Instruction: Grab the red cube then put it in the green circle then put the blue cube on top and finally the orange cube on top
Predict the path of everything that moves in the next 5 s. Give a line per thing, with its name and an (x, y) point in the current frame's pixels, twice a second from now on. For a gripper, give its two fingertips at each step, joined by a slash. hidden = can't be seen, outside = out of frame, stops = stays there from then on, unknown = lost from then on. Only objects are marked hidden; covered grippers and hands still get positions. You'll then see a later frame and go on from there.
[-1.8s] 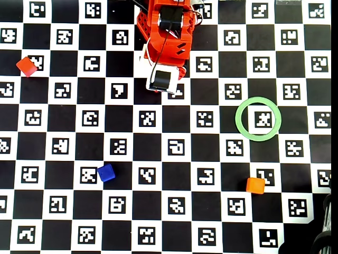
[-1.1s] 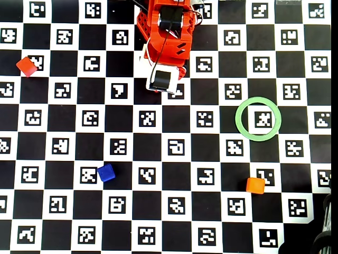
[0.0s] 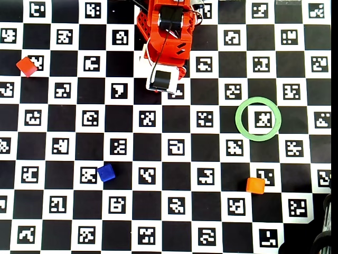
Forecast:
red robot gripper: (157, 91)/(158, 89) (157, 91)/(158, 89) (165, 91)/(164, 88) (171, 90)/(169, 87) (157, 94)/(154, 85) (130, 99)/(125, 82) (82, 87)/(74, 61) (50, 80)/(45, 53) (34, 79)/(31, 51) (28, 81)/(27, 52) (26, 84)/(25, 54)

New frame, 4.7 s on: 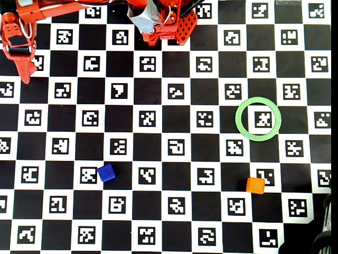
red robot gripper: (26, 83)/(25, 52) (25, 85)/(25, 54) (24, 88)/(25, 56) (22, 90)/(25, 58) (23, 91)/(25, 58) (23, 91)/(27, 59) (19, 90)/(29, 58) (16, 89)/(31, 58) (12, 87)/(32, 58) (11, 86)/(33, 58) (7, 85)/(32, 59)

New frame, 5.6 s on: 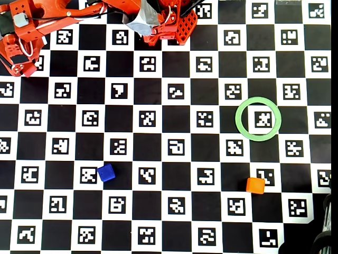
red cube: (27, 67) (26, 68) hidden hidden hidden hidden (258, 108) (264, 109) (267, 117) (266, 119) (265, 116)
red robot gripper: (21, 73)/(32, 60) (20, 73)/(32, 61) (53, 95)/(61, 82) (93, 123)/(98, 107) (142, 131)/(144, 113) (196, 125)/(195, 108) (250, 120)/(247, 102) (267, 122)/(263, 102) (271, 131)/(267, 110) (269, 132)/(266, 112) (269, 128)/(264, 108)

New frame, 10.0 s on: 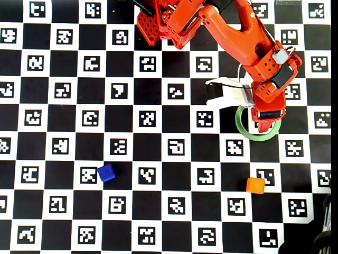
red robot gripper: (262, 132)/(260, 105) (261, 133)/(259, 106) (262, 134)/(259, 105) (261, 134)/(259, 106) (254, 136)/(253, 108) (221, 147)/(221, 120) (171, 157)/(173, 127) (144, 168)/(146, 134) (131, 179)/(132, 144) (120, 189)/(120, 155) (114, 196)/(114, 161)

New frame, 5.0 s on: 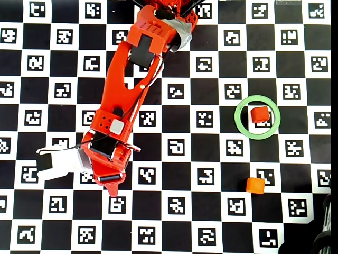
red robot gripper: (114, 196)/(114, 161) (108, 197)/(108, 162) (109, 196)/(108, 163) (110, 197)/(106, 163) (111, 195)/(106, 163) (111, 190)/(105, 163) (111, 185)/(105, 164) (112, 175)/(107, 157) (117, 158)/(112, 140) (151, 148)/(149, 129) (196, 141)/(194, 121)

